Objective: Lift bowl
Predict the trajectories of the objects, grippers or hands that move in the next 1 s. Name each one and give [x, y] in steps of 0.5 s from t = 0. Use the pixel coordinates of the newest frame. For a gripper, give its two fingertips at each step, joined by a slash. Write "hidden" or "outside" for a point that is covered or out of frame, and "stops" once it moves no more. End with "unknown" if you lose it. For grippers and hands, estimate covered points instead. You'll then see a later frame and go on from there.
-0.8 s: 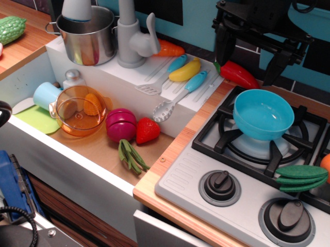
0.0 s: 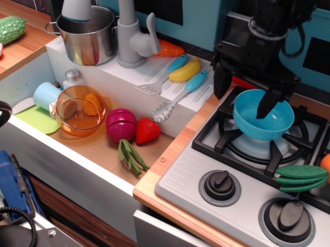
blue plastic bowl: [263, 114] [267, 112] [273, 108]
black robot gripper: [219, 98]/[259, 118] [226, 104]/[258, 118] [236, 103]/[256, 107]

